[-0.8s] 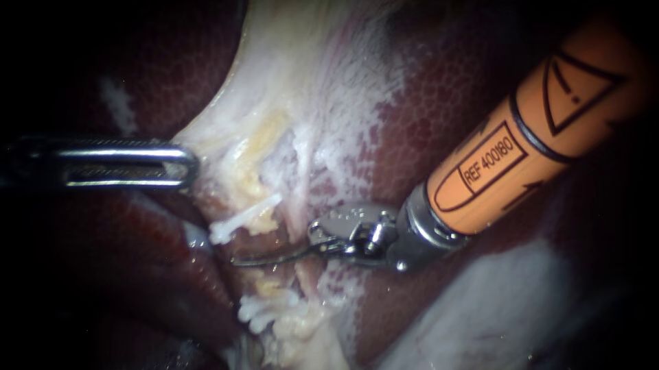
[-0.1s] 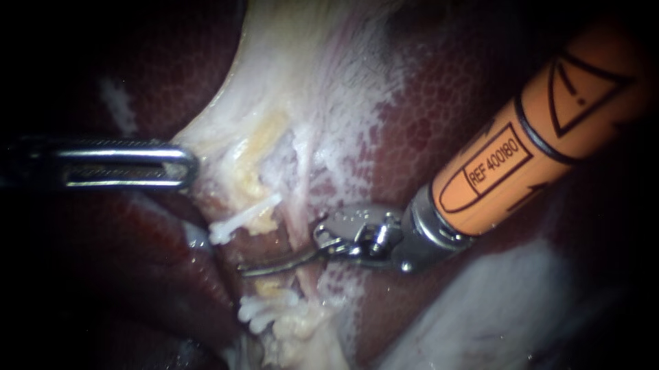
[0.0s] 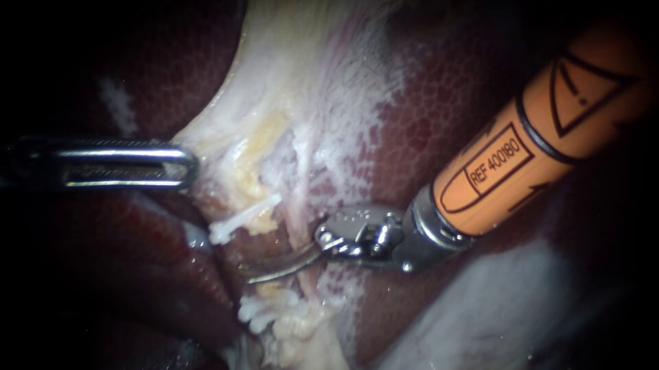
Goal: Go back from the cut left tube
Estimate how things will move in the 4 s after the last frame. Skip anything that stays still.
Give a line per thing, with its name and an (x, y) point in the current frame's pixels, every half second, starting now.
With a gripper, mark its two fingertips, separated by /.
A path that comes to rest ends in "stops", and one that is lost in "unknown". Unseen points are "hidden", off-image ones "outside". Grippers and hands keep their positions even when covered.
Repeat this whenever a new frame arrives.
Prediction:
pale gallbladder with white clip: (280, 111) (280, 111) (280, 111) (280, 111) (280, 111) (281, 111) (287, 111) (299, 110) (307, 111)
left gripper: (196, 160)/(193, 177) (196, 160)/(193, 177) (195, 159)/(192, 176) (195, 159)/(192, 175) (195, 158)/(192, 175) (198, 159)/(195, 175) (210, 162)/(207, 178) (238, 170)/(235, 185) (257, 178)/(254, 192)
right gripper: (239, 266)/(247, 282) (240, 262)/(250, 289) (296, 236)/(310, 275) (351, 210)/(370, 261) (376, 195)/(395, 255) (380, 187)/(394, 251) (387, 180)/(396, 245) (395, 178)/(404, 242) (398, 176)/(409, 241)

